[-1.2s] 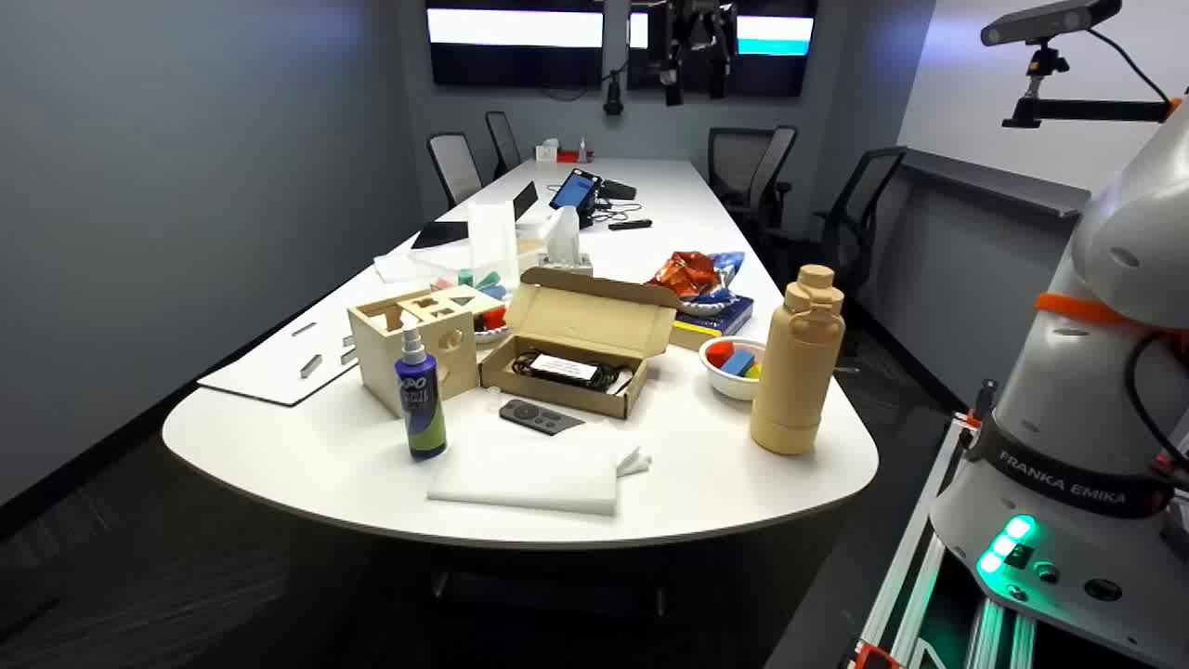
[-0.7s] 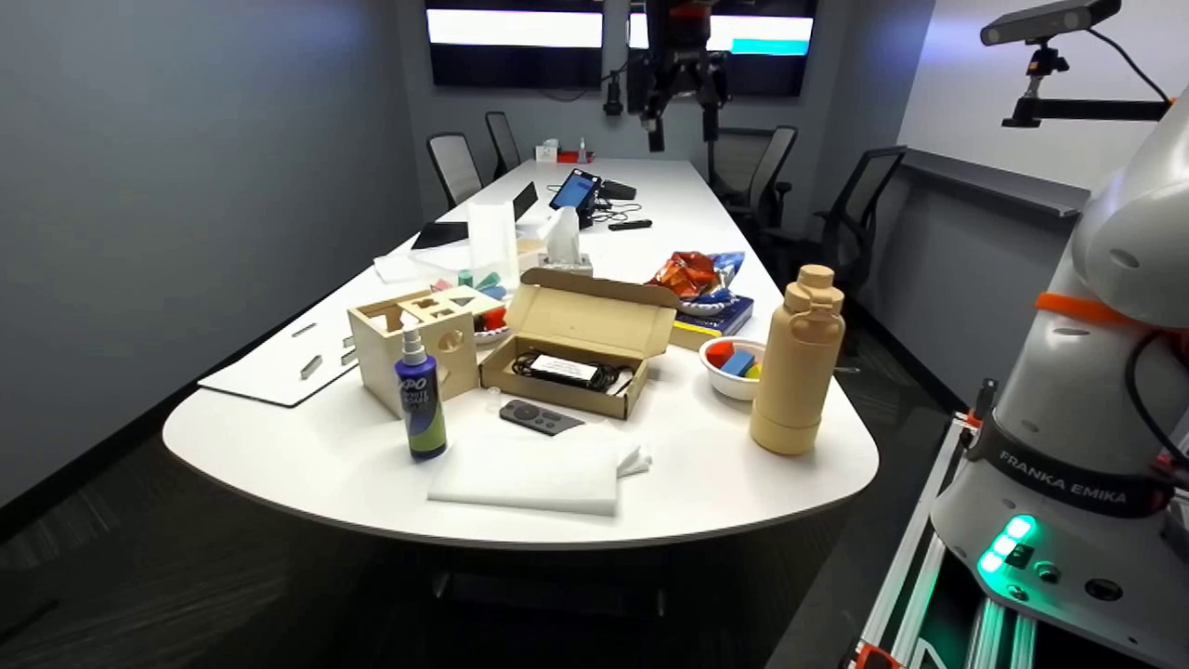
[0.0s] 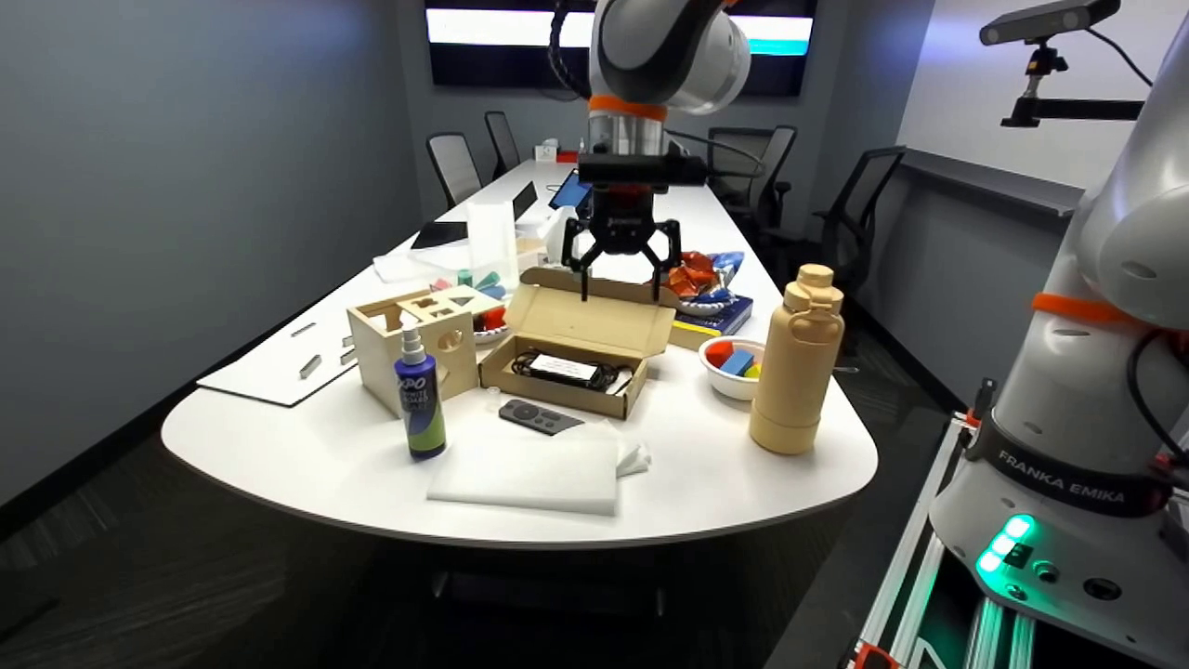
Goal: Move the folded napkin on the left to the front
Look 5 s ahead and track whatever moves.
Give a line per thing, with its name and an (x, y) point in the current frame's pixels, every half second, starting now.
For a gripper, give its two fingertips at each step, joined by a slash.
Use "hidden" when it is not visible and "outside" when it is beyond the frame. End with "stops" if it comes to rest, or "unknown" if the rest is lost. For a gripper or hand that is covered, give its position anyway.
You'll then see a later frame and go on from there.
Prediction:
white paper napkin: (602, 457) (602, 457) (602, 457) (602, 458) (605, 460) (612, 461) (624, 454) (638, 447) (677, 430) (712, 414) (724, 424)
white foam sheet: (528, 472) (528, 472) (528, 472) (528, 469) (532, 457) (540, 451) (535, 460) stops
gripper: (654, 299)/(590, 300) (669, 384)/(606, 373) (670, 437)/(607, 422) (672, 456)/(613, 437) (657, 464)/(616, 451) (638, 462)/(632, 460) (631, 450)/(631, 450) (662, 435)/(662, 435) (699, 408)/(699, 408) (735, 392)/(735, 392) (744, 404)/(744, 404)

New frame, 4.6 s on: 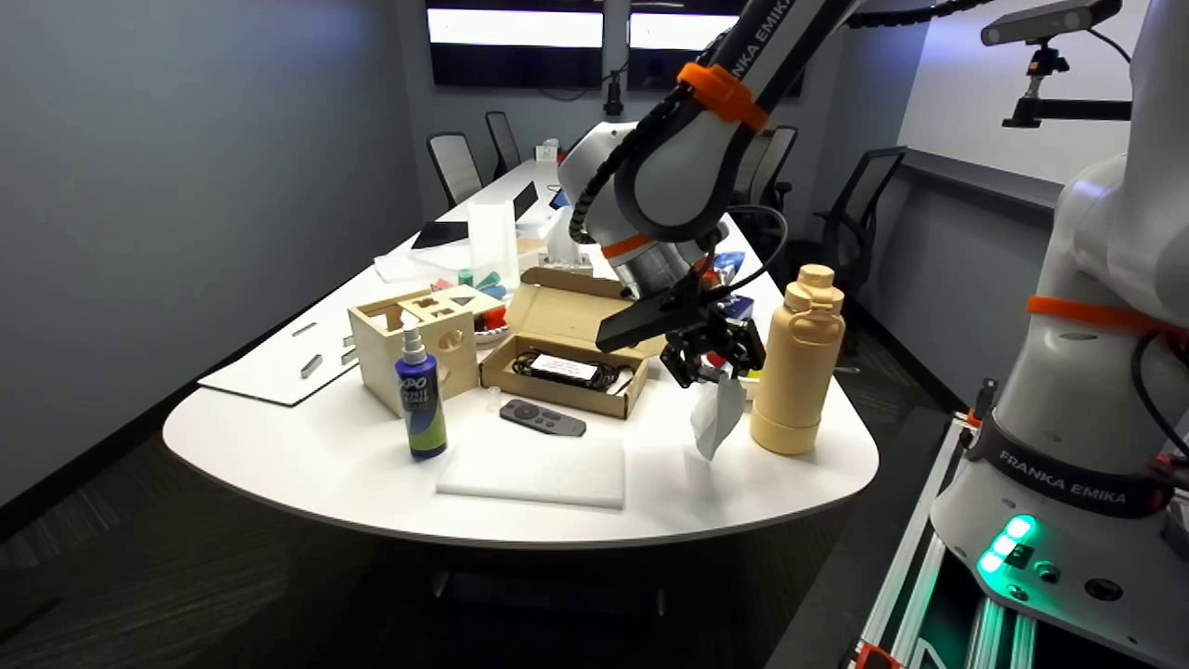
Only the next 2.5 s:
white paper napkin: (717, 413) (725, 426) (736, 439) (752, 447) stops
gripper: (738, 391)/(738, 391) (746, 406)/(746, 406) (754, 405)/(754, 405) (757, 396)/(727, 407) (723, 382)/(671, 394) (690, 332)/(633, 340)

